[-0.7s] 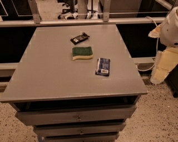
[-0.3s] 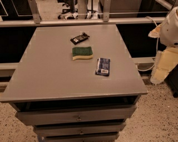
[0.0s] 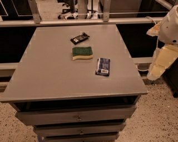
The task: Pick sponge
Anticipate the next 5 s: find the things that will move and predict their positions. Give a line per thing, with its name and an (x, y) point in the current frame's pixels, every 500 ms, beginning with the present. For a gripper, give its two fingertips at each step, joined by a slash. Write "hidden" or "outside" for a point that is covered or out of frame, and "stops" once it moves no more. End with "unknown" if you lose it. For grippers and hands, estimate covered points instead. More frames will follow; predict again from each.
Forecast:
robot gripper: (150, 78)/(147, 33) (141, 71)/(140, 30) (128, 64)/(125, 29) (125, 66)/(125, 33) (118, 65)/(118, 34) (110, 64)/(108, 35) (103, 63)/(100, 36) (97, 62)/(96, 38) (93, 62)/(93, 39) (90, 62)/(90, 39) (87, 61)/(88, 42)

